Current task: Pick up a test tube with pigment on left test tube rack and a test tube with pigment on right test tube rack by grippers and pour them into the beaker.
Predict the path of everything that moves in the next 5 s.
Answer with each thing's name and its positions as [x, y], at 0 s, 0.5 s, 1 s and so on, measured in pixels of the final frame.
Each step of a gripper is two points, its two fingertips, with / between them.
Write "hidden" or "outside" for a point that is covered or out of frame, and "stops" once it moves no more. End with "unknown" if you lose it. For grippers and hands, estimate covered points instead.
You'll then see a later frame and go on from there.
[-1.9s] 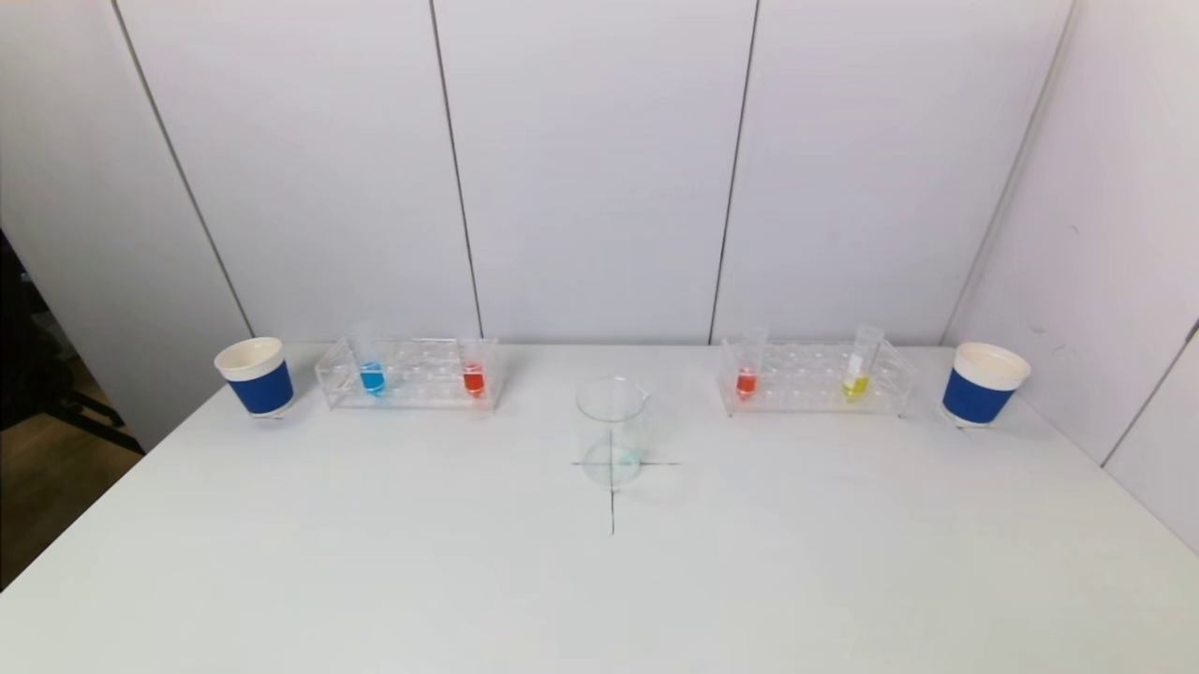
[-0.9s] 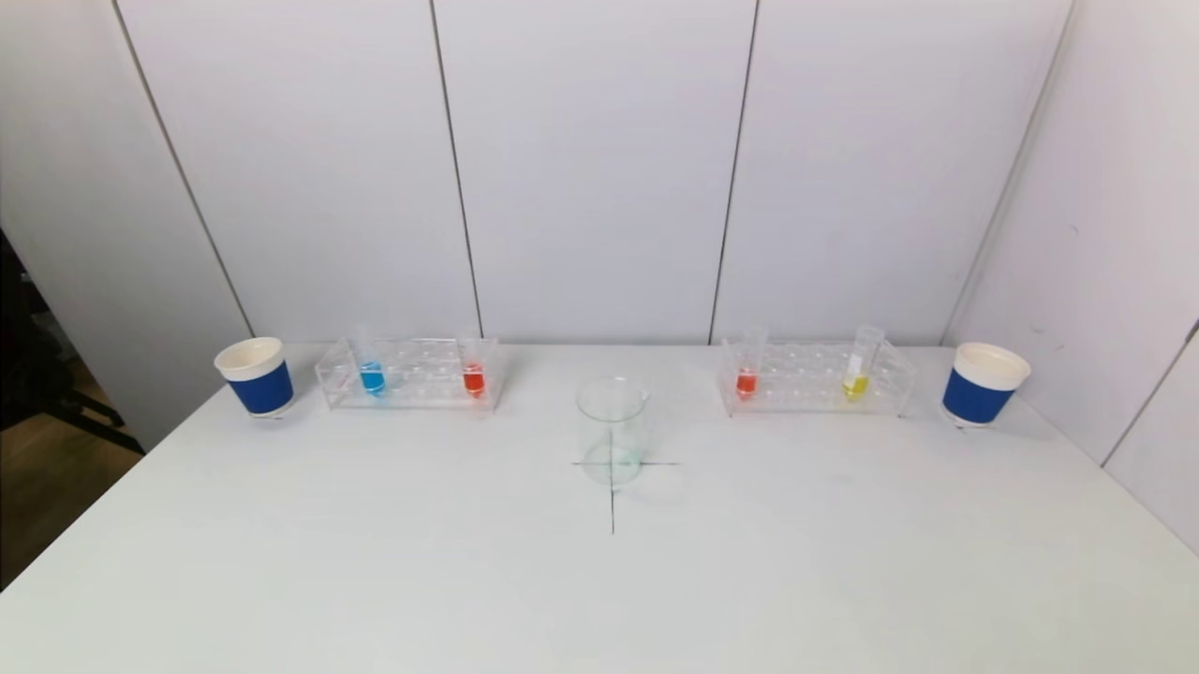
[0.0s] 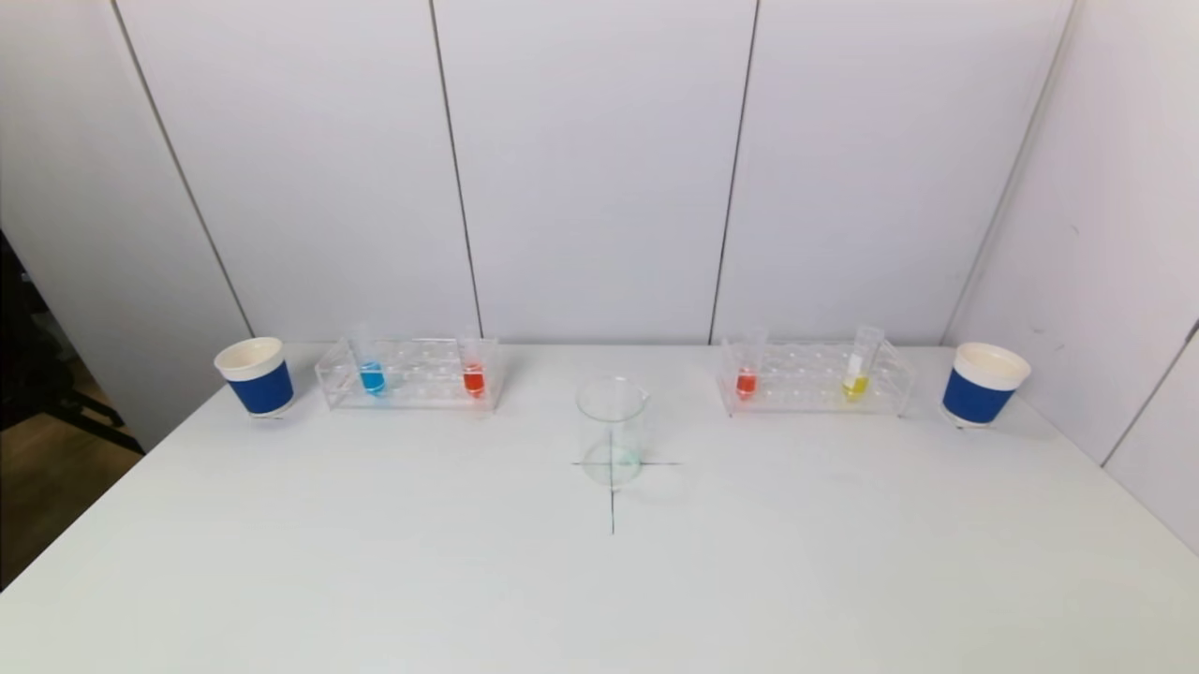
robot's right gripper: outside outside outside [1193, 419]/outside [1006, 337]/[1114, 322] [931, 346]/[1029, 339] [882, 372]/[969, 369] [869, 368]/[953, 368] [861, 358]/[944, 362] [852, 350]/[932, 357] [848, 348]/[925, 355]

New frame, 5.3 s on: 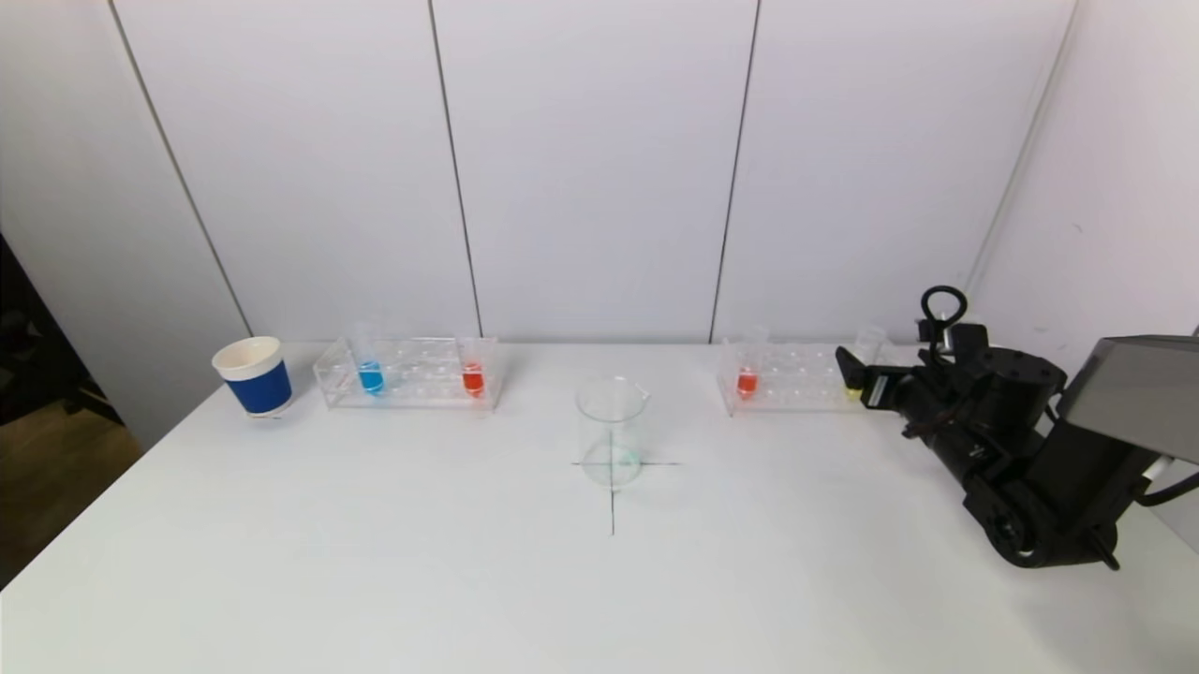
robot's right gripper: [851, 345]/[928, 352] [851, 342]/[927, 350] [849, 332]/[924, 340] [844, 322]/[918, 329] [840, 324]/[914, 331] [839, 328]/[912, 335] [839, 330]/[912, 337] [839, 329]/[912, 337] [850, 330]/[901, 335] [866, 332]/[884, 334] [866, 332]/[884, 333]

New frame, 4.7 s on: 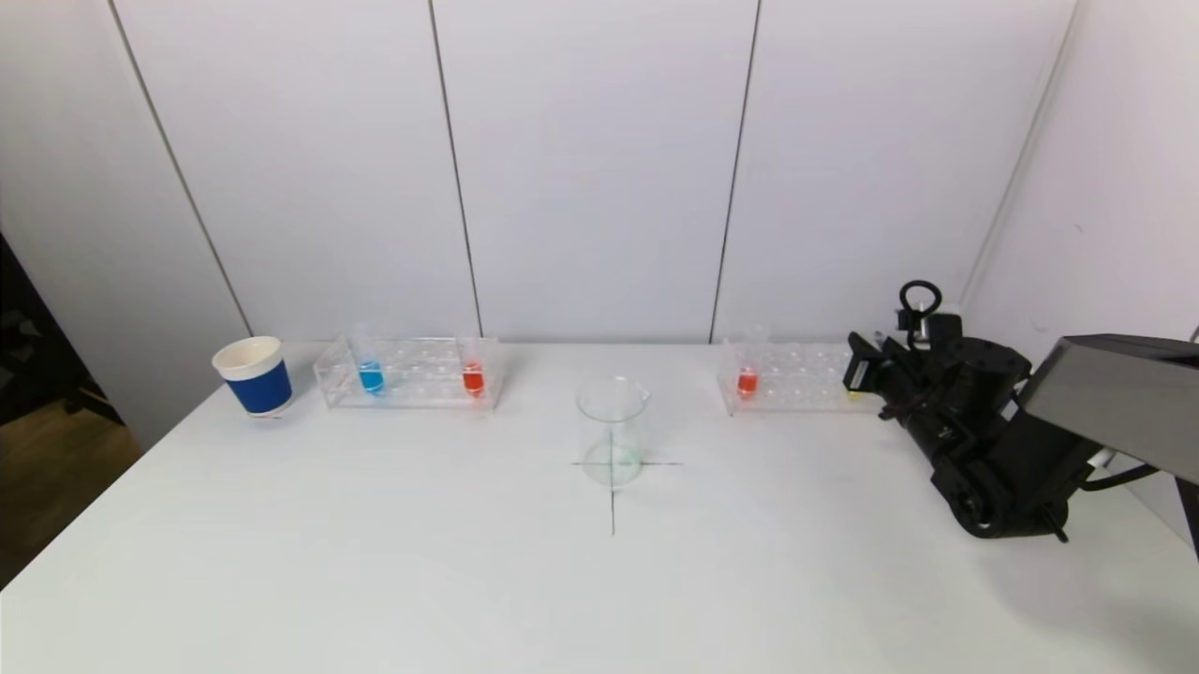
test tube with yellow pigment: [866, 363] [867, 361] [872, 350] [877, 338] [884, 322] [893, 303] [908, 269] [910, 240] [879, 215] [799, 218] [739, 258]
robot's right gripper: [866, 332]/[884, 334] [867, 330]/[885, 332] [873, 319]/[891, 321] [877, 304]/[896, 306] [884, 291]/[904, 293] [892, 275]/[912, 277] [910, 230]/[932, 230] [912, 195]/[933, 192] [880, 168]/[903, 160] [783, 180]/[806, 166] [712, 232]/[731, 216]

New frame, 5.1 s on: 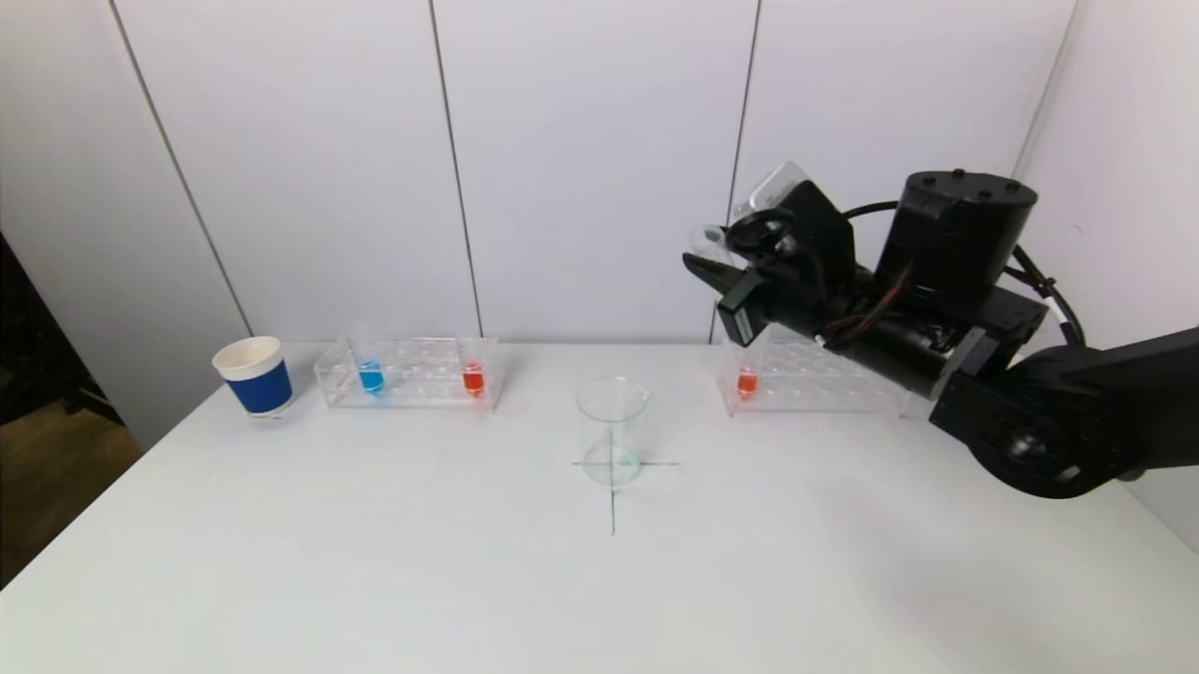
test tube with yellow pigment: [723, 270] [708, 291] [692, 312] [683, 321] [679, 324] [673, 326] [664, 327] [657, 330] stops
robot's right gripper: [696, 245]/[715, 228] [652, 283]/[668, 267] [646, 316]/[659, 299] [651, 306]/[662, 288] [646, 310]/[656, 291] [644, 317]/[652, 298] [634, 321]/[641, 301] [625, 327]/[631, 307] stops

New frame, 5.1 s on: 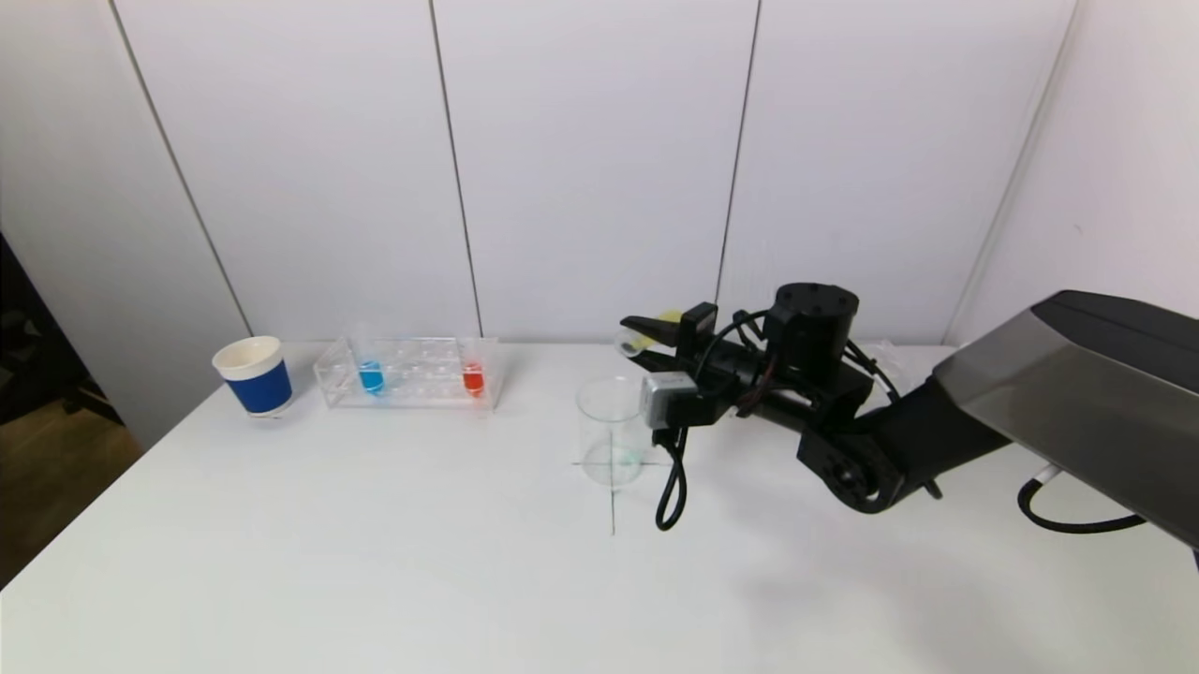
test tube with yellow pigment: [650, 333] [642, 340] [643, 346] [646, 352] [653, 353] [665, 346] [659, 337] [654, 335] [651, 337] [647, 335] [656, 304]

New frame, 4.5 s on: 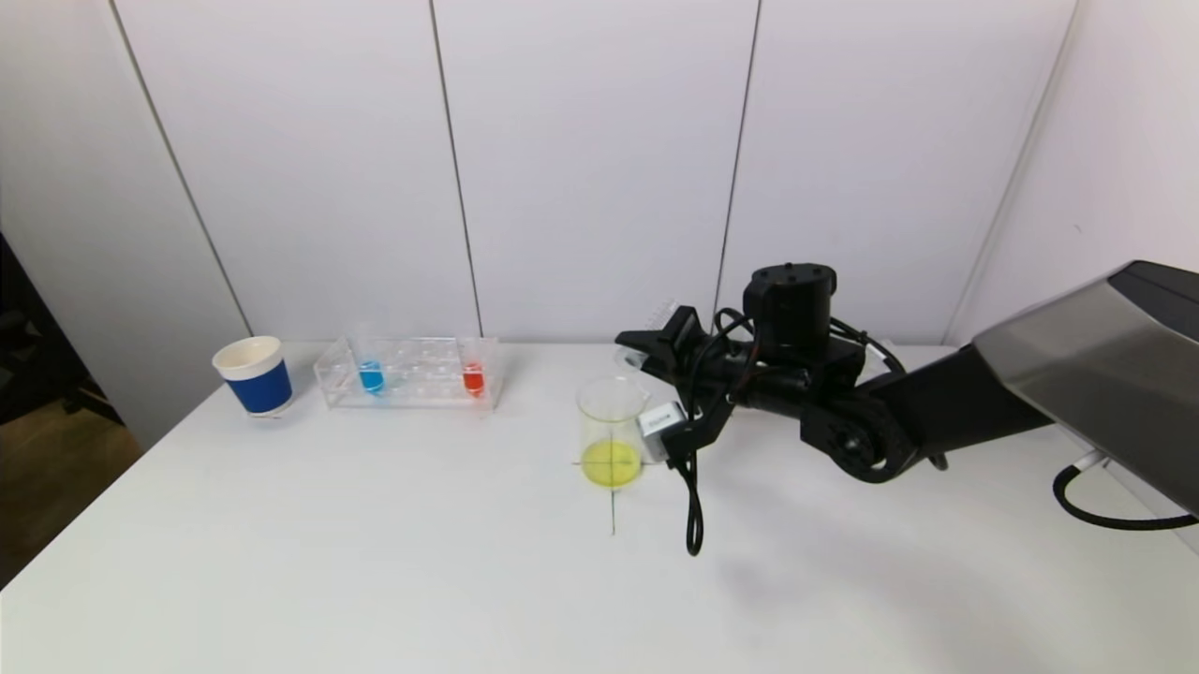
test tube with yellow pigment: [646, 337] [656, 306] [665, 275] [702, 229] [754, 204] [838, 186] [961, 169] [1035, 183] [1031, 232] [1027, 281] [1012, 322]
robot's right gripper: [630, 347]/[623, 332] [626, 335]/[624, 316] [637, 262]/[647, 240] [675, 217]/[692, 200] [731, 156]/[753, 147] [815, 133]/[838, 130] [961, 113]/[987, 112] [1054, 130]/[1079, 131] [1061, 172]/[1085, 174] [1032, 235]/[1054, 237] [1013, 278]/[1035, 281]

